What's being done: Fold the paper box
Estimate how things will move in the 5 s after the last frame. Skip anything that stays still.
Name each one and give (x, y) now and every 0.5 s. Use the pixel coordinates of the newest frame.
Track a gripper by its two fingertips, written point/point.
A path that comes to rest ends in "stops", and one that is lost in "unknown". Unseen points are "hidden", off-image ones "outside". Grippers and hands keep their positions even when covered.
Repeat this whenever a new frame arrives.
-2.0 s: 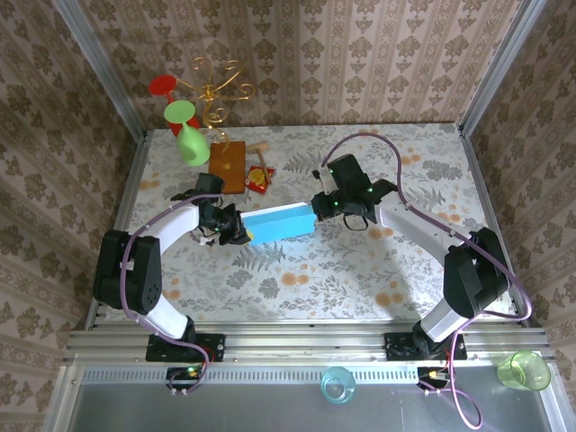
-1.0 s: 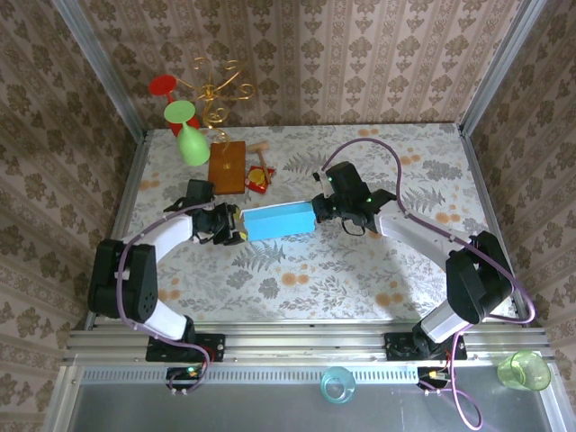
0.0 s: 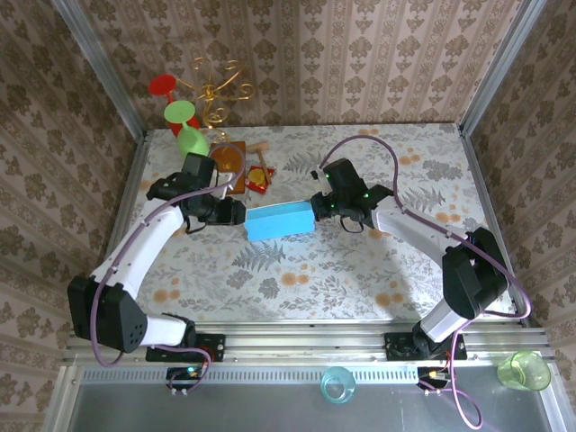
robot's left gripper: (232, 217)/(243, 217) (234, 213)/(243, 214) (238, 211)/(242, 211) (241, 211)/(242, 211) (242, 211)/(242, 211) (243, 211)/(244, 211) (244, 214)/(244, 213) stops

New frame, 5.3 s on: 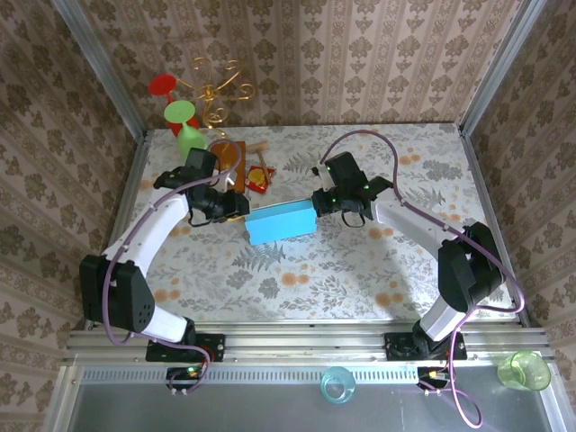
robot's left gripper: (241, 215)/(248, 213) (239, 218)/(247, 216) (240, 220)/(246, 220) (244, 218)/(244, 218) (245, 218)/(245, 217) (247, 223)/(247, 223) (248, 226)/(248, 226) (244, 225)/(255, 222) (235, 233)/(241, 218) (246, 224)/(244, 204) (249, 229)/(247, 210)

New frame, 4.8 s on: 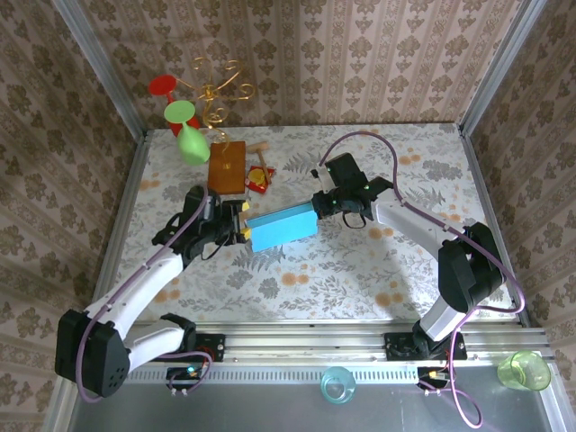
robot's left gripper: (249, 228)/(247, 208) (248, 230)/(246, 211) (244, 235)/(242, 214) (250, 236)/(248, 219) (252, 237)/(251, 223) (252, 234)/(251, 224) (252, 234)/(251, 224) (253, 234)/(251, 224) (253, 234)/(251, 224) (253, 234)/(251, 224) (246, 238)/(245, 222)
robot's right gripper: (316, 204)/(316, 204) (315, 204)/(315, 204) (315, 204)/(315, 204) (315, 205)/(315, 205) (316, 205)/(316, 205) (316, 205)/(316, 205) (312, 209)/(321, 207) (320, 194)/(333, 202) (314, 200)/(324, 214) (313, 204)/(319, 215) (313, 204)/(318, 213)

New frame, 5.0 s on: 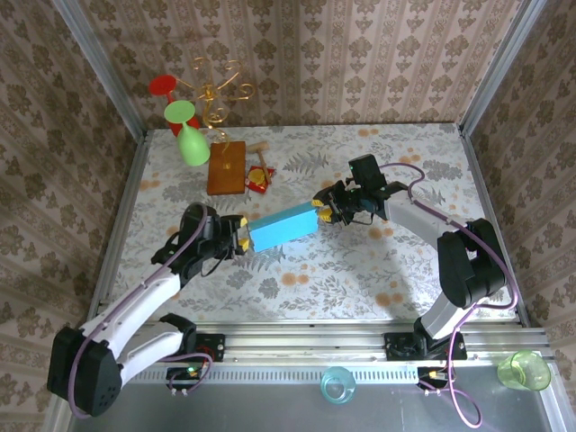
blue paper box: (283, 227) (283, 227) (284, 227) (284, 226) (284, 225) (288, 225) (296, 231) (300, 238) stops
robot's left gripper: (246, 238)/(245, 222) (249, 236)/(249, 225) (249, 233)/(249, 227) (248, 233)/(248, 228) (248, 231)/(248, 229) (251, 231)/(251, 228) (254, 250)/(256, 243) (197, 232)/(213, 204) (154, 242)/(186, 232) (166, 222)/(197, 217) (165, 211)/(196, 207)
robot's right gripper: (313, 204)/(318, 213) (313, 204)/(318, 213) (313, 204)/(317, 213) (313, 205)/(317, 213) (315, 207)/(317, 210) (319, 209)/(320, 211) (342, 238)/(347, 243) (376, 195)/(404, 212) (393, 207)/(425, 212) (390, 206)/(421, 208) (388, 201)/(419, 202)

